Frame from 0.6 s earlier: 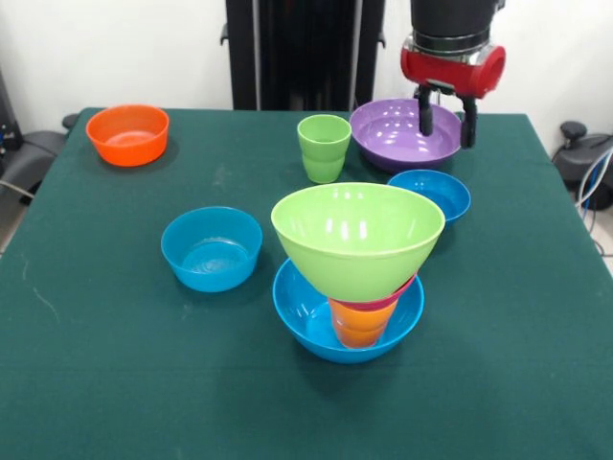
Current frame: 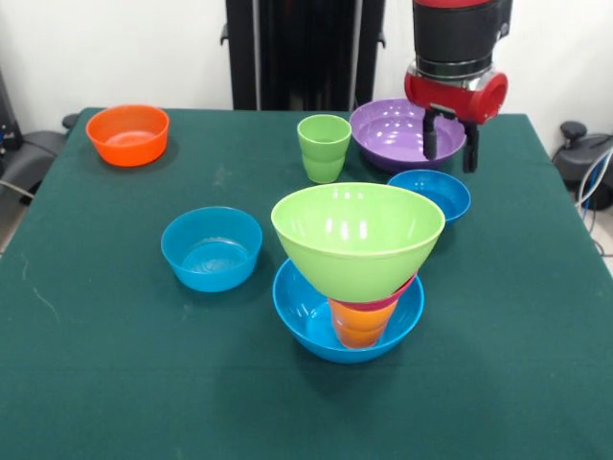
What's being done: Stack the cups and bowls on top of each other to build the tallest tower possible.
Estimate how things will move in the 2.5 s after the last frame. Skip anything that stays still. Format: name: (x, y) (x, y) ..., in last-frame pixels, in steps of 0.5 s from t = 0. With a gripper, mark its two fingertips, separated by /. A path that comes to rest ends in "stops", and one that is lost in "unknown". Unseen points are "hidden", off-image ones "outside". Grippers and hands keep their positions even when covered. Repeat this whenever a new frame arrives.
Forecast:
gripper: (467, 171)/(438, 160) (465, 175)/(438, 164) (511, 165)/(482, 154) (584, 151)/(552, 140) (553, 132)/(524, 121) (441, 108)/(422, 97)

